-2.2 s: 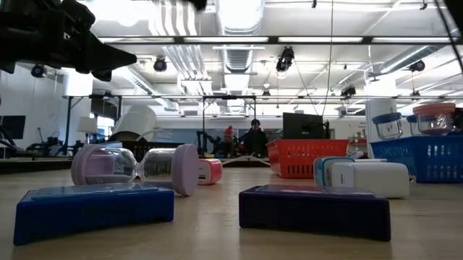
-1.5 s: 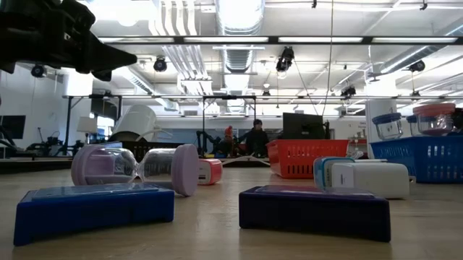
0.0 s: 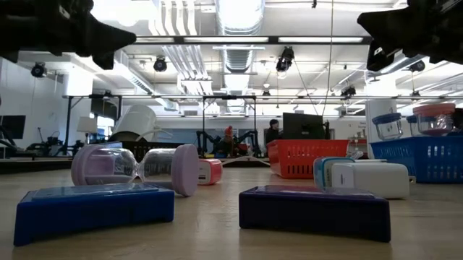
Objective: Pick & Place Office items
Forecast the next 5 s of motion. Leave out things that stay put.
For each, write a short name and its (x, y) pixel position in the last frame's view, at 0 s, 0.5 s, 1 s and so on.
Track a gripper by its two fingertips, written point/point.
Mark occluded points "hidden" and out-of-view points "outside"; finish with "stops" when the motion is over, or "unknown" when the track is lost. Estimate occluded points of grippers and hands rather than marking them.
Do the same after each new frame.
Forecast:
lavender hourglass: (135, 169) (135, 169) (135, 169) (135, 169) (135, 169) (135, 169) (133, 168) (127, 165) hidden (62, 1) (70, 4)
robot's left gripper: (136, 40)/(136, 40) (138, 9)/(137, 9) (152, 38)/(152, 38) (122, 98)/(101, 86) (136, 143)/(80, 136) (133, 180)/(72, 193) (114, 186)/(78, 190) (121, 125)/(84, 118) outside (91, 0)/outside (96, 25)/(74, 5)
robot's right gripper: (358, 19)/(357, 20) (358, 21)/(357, 21) (357, 25)/(356, 26) (351, 27)/(351, 28) (351, 31)/(351, 31) stops

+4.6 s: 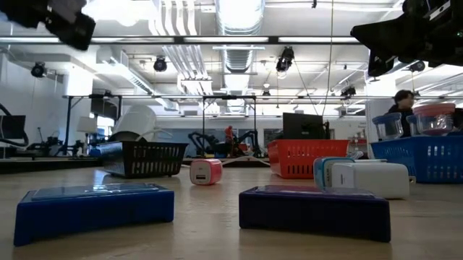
lavender hourglass: (62, 1) (72, 4) hidden (215, 4) (242, 2) (247, 8) (251, 5) (255, 2) (255, 1) (251, 8) (250, 14)
robot's left gripper: (87, 13)/outside (101, 22)/(81, 1) outside (200, 30)/(192, 16) (222, 25)/(215, 11) (227, 30)/(222, 16) (230, 27)/(225, 13) (236, 25)/(231, 10) (236, 25)/(230, 10) (233, 28)/(228, 13) (235, 29)/(226, 5)
robot's right gripper: (350, 32)/(350, 32) (351, 31)/(350, 31) (343, 13)/(336, 18) (307, 3)/(296, 1) (284, 6)/outside (281, 3)/outside (278, 0)/outside (279, 5)/outside (279, 2)/outside (271, 14)/(268, 9) (270, 16)/(267, 11)

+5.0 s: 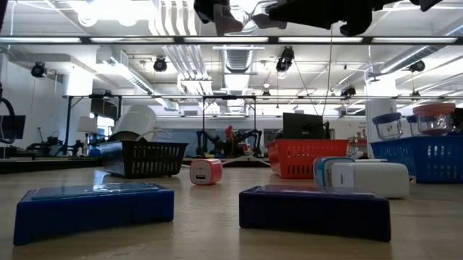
lavender hourglass: (250, 14) (263, 17) (316, 24) (434, 10) (461, 74) hidden hidden hidden hidden hidden hidden
robot's left gripper: (235, 29)/(226, 5) (196, 5)/outside (148, 37)/(147, 36) (137, 28)/(137, 28) stops
robot's right gripper: (270, 16)/(267, 11) (282, 16)/(278, 10) (329, 13)/(322, 14) outside outside outside outside outside outside outside/(449, 79) outside

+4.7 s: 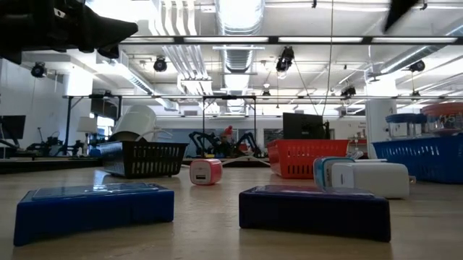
robot's left gripper: (137, 27)/(137, 27) (137, 25)/(136, 25) (135, 38)/(135, 38) (134, 42)/(133, 42) (134, 41)/(133, 41) (134, 40)/(134, 39) (134, 40)/(134, 39) (134, 40)/(133, 39) (134, 40)/(134, 40) (134, 42)/(133, 41) (134, 44)/(133, 43)
robot's right gripper: (397, 29)/(389, 37) outside outside (386, 2)/(386, 3) (387, 24)/(386, 24) (379, 21)/(379, 22) (335, 24)/(335, 24) (316, 32)/(311, 37) (358, 35)/(316, 82) (318, 109)/(289, 153) (316, 192)/(297, 183)

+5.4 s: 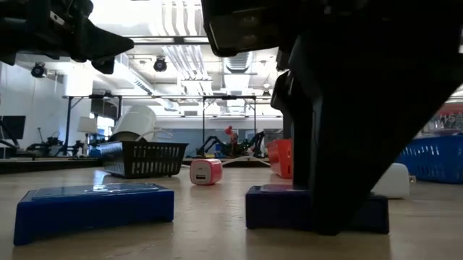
dark purple stamp pad: (317, 209) hidden hidden (344, 4) (361, 25) (361, 37) (346, 46) (331, 93) (316, 139) hidden hidden
robot's right gripper: (333, 231)/(313, 215) outside/(215, 4) outside outside/(335, 10) (360, 23)/(353, 32) (362, 38)/(356, 46) (336, 44)/(334, 51) (300, 116)/(299, 117) (304, 153)/(303, 151) (296, 122)/(295, 122) (311, 3)/(310, 4)

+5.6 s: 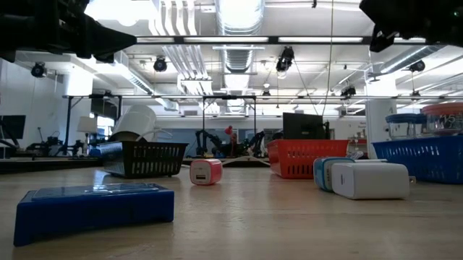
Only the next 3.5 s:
pink USB charger: (206, 172) (206, 172) (206, 172) (206, 172) (206, 172) (207, 170) (207, 170) (213, 150)
robot's left gripper: (136, 40)/(136, 40) (139, 39)/(139, 39) (163, 40)/(162, 40) (195, 123)/(193, 121) (217, 140)/(204, 131) (225, 155)/(210, 150) (222, 168)/(207, 171) (217, 168)/(209, 169)
robot's right gripper: (359, 4)/(359, 4) (372, 16)/(372, 16) (369, 29)/(369, 29) (369, 27)/(369, 27) (366, 35)/(366, 35) stops

